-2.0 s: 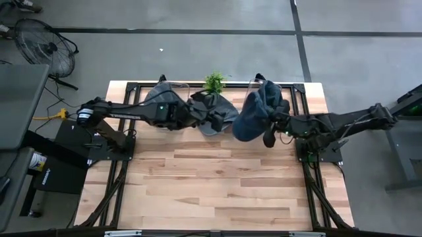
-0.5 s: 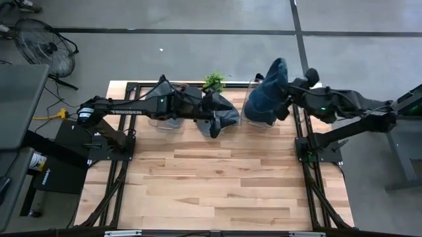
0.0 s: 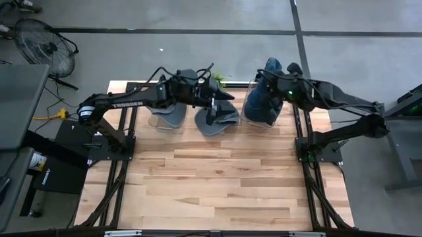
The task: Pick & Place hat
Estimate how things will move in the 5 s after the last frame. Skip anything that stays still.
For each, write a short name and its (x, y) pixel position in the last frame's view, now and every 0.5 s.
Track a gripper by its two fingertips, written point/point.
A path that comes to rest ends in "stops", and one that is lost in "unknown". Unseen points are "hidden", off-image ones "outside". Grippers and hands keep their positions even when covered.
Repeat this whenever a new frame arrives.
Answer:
dark blue cap: (266, 85) (258, 82) (258, 86) (262, 88) (260, 89) (259, 91) (258, 94) (260, 98) (262, 100) (264, 101) (267, 102)
robot's right gripper: (264, 80)/(264, 80) (250, 77)/(250, 77) (253, 80)/(253, 80) (264, 85)/(264, 85) (257, 84)/(257, 84) (254, 87)/(254, 87) (257, 97)/(257, 97) (261, 105)/(261, 105) (258, 107)/(258, 107) (258, 116)/(258, 116) (270, 112)/(270, 112)

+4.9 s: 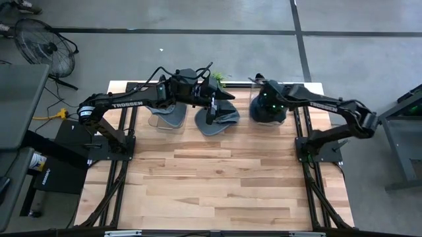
robot's right gripper: (267, 112)/(267, 112) (268, 113)/(270, 112) (269, 106)/(275, 105) (273, 103)/(278, 103) (275, 103)/(277, 102) (275, 101)/(281, 100) (270, 90)/(270, 90) (269, 93)/(269, 93) (275, 100)/(275, 100) (271, 105)/(271, 105) (275, 100)/(275, 100)

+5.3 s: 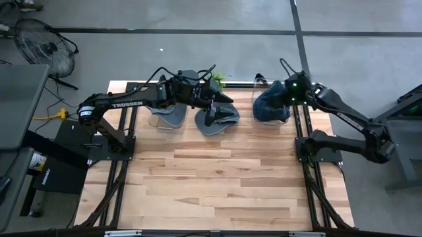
robot's left gripper: (233, 102)/(234, 114) (224, 100)/(228, 112) (220, 113)/(226, 122) (218, 126)/(225, 134) (220, 126)/(226, 136) (215, 124)/(222, 135) (213, 120)/(219, 134) (213, 124)/(218, 137) (214, 124)/(218, 137) (214, 126)/(217, 134) (215, 129)/(216, 130)
robot's right gripper: (276, 97)/(276, 97) (272, 87)/(272, 87) (273, 98)/(273, 98) (273, 105)/(273, 105) (273, 108)/(273, 108) stops

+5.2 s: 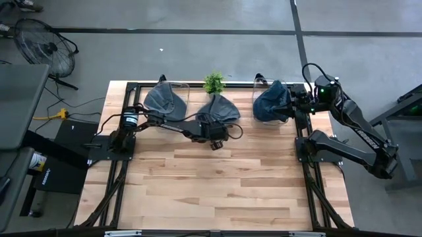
gray cap: (218, 115) (226, 117) (229, 105) (224, 90) (240, 79) (254, 69) (259, 64) (262, 59) (264, 54) (263, 52) (259, 54)
robot's left gripper: (215, 129)/(216, 130) (224, 127)/(224, 127) (226, 119)/(227, 120) (227, 105)/(227, 105) (241, 100)/(241, 100) (253, 88)/(253, 88) (258, 79)/(259, 79) (262, 77)/(262, 77) (262, 76)/(262, 76) (264, 77)/(264, 77) (264, 78)/(265, 78)
robot's right gripper: (273, 110)/(273, 110) (273, 111)/(273, 111) (274, 113)/(274, 113) (272, 113)/(272, 113) (266, 118)/(266, 118) (266, 117)/(266, 113) (266, 105)/(269, 93) (260, 92)/(266, 81) (260, 87)/(267, 77) (262, 84)/(269, 74) (265, 79)/(268, 76)

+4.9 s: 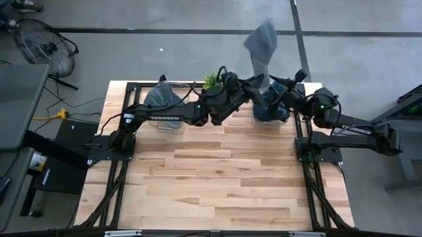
gray cap: (261, 51) (249, 63) (251, 65) (252, 62) (249, 75) (247, 98) (255, 104) (265, 117) (267, 119) stops
robot's left gripper: (264, 78)/(265, 78) (264, 82)/(266, 83) (266, 85)/(272, 89) (264, 90)/(275, 106) (227, 89)/(238, 103) (207, 95)/(216, 106) (208, 99)/(216, 108) (224, 98)/(231, 107) (243, 103)/(249, 113) (235, 100)/(240, 111) (241, 105)/(246, 116)
robot's right gripper: (264, 80)/(268, 75) (266, 78)/(267, 78) (270, 79)/(270, 79) (273, 76)/(273, 75) (270, 85)/(270, 85) (266, 102)/(266, 102) (273, 110)/(273, 110) (285, 124)/(285, 124) (290, 124)/(290, 124) stops

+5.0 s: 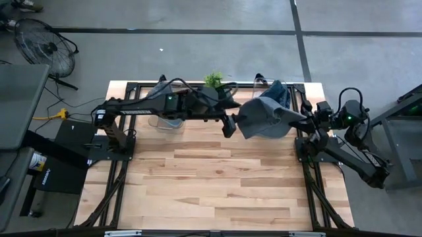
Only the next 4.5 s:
gray cap: (268, 118) (269, 114) (268, 115) (266, 115) (255, 114) (230, 107) (204, 100) (185, 93) (178, 86) (173, 83)
robot's left gripper: (241, 105)/(246, 116) (248, 107)/(252, 118) (251, 106)/(255, 115) (252, 107)/(252, 107) (251, 107)/(251, 107) (228, 97)/(228, 97) (202, 91)/(202, 91) (188, 89)/(188, 89) (174, 87)/(174, 87) (167, 84)/(167, 84)
robot's right gripper: (289, 123)/(289, 123) (290, 122)/(290, 122) (286, 119)/(286, 119) (286, 119)/(286, 119) (288, 123)/(285, 118) (289, 123)/(285, 115) (288, 121)/(284, 113) (280, 119)/(277, 112) stops

